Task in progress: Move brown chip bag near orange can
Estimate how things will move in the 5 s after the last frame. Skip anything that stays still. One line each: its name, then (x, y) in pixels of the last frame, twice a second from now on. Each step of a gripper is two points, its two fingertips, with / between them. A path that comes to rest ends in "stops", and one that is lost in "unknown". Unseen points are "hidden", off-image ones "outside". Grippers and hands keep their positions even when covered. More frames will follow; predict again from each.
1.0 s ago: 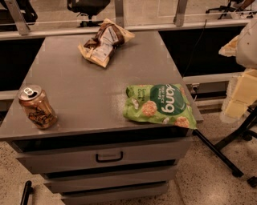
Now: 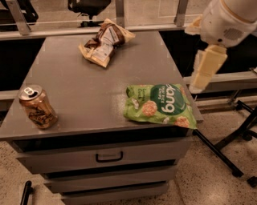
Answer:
brown chip bag: (105, 43) (105, 43) (105, 43) (105, 43) (105, 43) (105, 43) (105, 43) (105, 43) (104, 43) (102, 44) (95, 50)
robot gripper: (194, 90)/(186, 30) (154, 68)/(152, 19) (108, 55)/(111, 21) (99, 53)/(105, 21) (97, 54)/(104, 23) (94, 59)/(104, 30) (89, 61)/(101, 33) (93, 61)/(100, 39) (96, 59)/(100, 45) (96, 58)/(98, 51) (94, 62)/(95, 56)

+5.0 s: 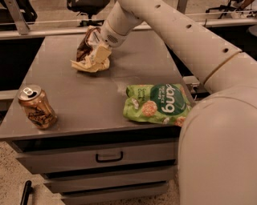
brown chip bag: (95, 50) (92, 61) (83, 70) (83, 71) (81, 71) (70, 77) (63, 81) (63, 82) (61, 84) (61, 80) (62, 78)
orange can: (38, 107) (38, 107) (38, 107) (38, 107) (38, 107) (37, 108) (35, 111) (34, 112) (33, 115) stops
robot gripper: (94, 62)/(95, 56) (93, 74)/(94, 67) (86, 89)/(87, 82) (85, 90)/(87, 82) (84, 90)/(85, 83) (73, 96)/(74, 88) (66, 98)/(67, 90) (66, 100)/(67, 89) (67, 106)/(66, 86) (70, 114)/(70, 74) (74, 113)/(73, 72)

